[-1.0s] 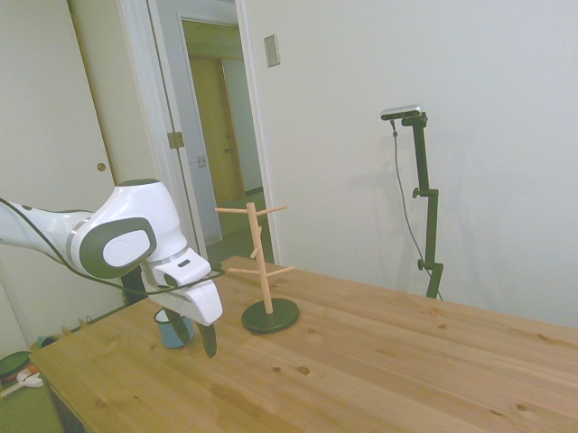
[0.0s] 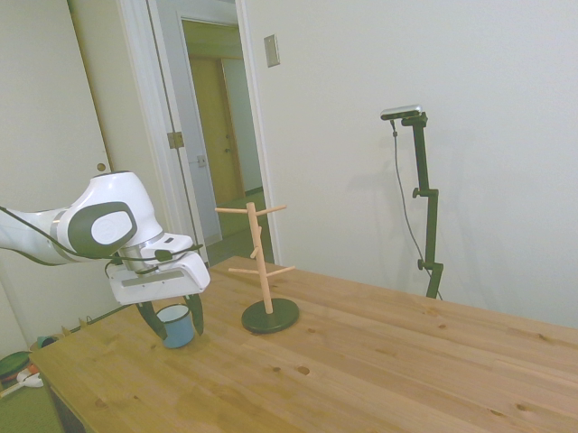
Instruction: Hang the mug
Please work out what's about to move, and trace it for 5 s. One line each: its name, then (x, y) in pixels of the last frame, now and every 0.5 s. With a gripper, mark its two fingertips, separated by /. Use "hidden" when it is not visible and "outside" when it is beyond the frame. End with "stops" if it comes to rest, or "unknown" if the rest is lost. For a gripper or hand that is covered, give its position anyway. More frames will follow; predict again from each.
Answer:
blue enamel mug: (175, 327) (175, 327) (175, 327) (175, 327) (175, 327) (175, 327) (178, 327) (184, 324) (193, 305) (202, 288) (208, 283)
gripper: (198, 329)/(165, 334) (182, 315)/(150, 327) (174, 307)/(144, 321) (169, 317)/(140, 331) (175, 316)/(146, 329) (171, 319)/(150, 328) (168, 322)/(160, 326) (168, 320)/(167, 320) (176, 301)/(176, 301) (189, 277)/(189, 277) (196, 270)/(195, 270)

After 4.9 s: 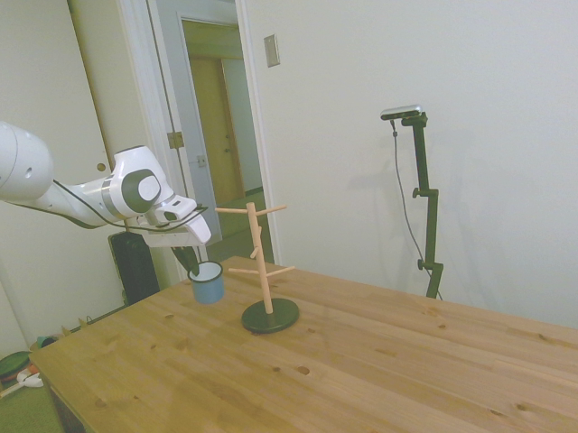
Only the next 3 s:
blue enamel mug: (208, 283) (211, 281) (219, 279) (227, 281) (235, 285) (244, 290) (249, 292)
gripper: (195, 272)/(195, 272) (200, 269)/(199, 269) (207, 267)/(207, 267) (215, 268)/(215, 268) (219, 269)/(219, 269) (219, 279)/(216, 279) (205, 309)/(192, 304)

